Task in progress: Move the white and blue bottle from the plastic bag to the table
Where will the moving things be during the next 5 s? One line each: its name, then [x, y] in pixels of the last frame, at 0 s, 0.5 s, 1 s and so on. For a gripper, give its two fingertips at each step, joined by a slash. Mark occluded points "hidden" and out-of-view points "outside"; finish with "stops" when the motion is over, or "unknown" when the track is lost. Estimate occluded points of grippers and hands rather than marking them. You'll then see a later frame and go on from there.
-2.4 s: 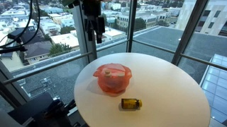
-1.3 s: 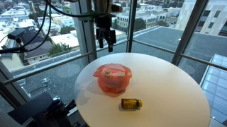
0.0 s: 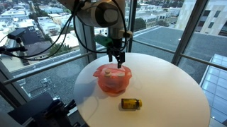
gripper: [119, 68]/[111, 62] [121, 71]/[114, 65] [122, 76]/[115, 69] [123, 78]/[116, 71] [123, 79]/[116, 72] [123, 79]/[116, 72] [123, 78]/[116, 72] [122, 76]/[115, 70] stops

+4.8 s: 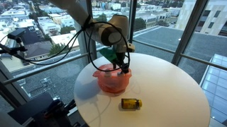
white and blue bottle: [120, 80] [120, 80] [120, 80] [121, 81] [121, 81] [121, 81] [121, 81] [121, 80] [120, 76] [120, 72] [122, 68]
gripper: [122, 76]/[115, 69] [122, 77]/[115, 70] [123, 75]/[116, 69] [123, 73]/[116, 67] [123, 74]/[116, 67] [125, 76]/[117, 69] [124, 78]/[117, 71] [122, 80]/[116, 73] [121, 79]/[118, 76] [121, 76]/[119, 73] [122, 68]/[119, 66]

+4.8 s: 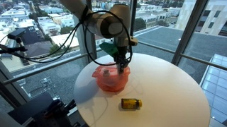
white and blue bottle: [120, 70] [125, 67] [134, 67] [133, 75] [134, 83] [134, 89] [133, 93] stops
gripper: [121, 71]/[119, 69] [126, 65]/[123, 63] [134, 66]/[131, 63] [135, 73]/[132, 70] [135, 82]/[132, 79] [135, 90]/[133, 86] [135, 93]/[132, 88] [138, 93]/[131, 82] [135, 84]/[128, 74] [125, 71]/[118, 64] [113, 62]/[104, 57]

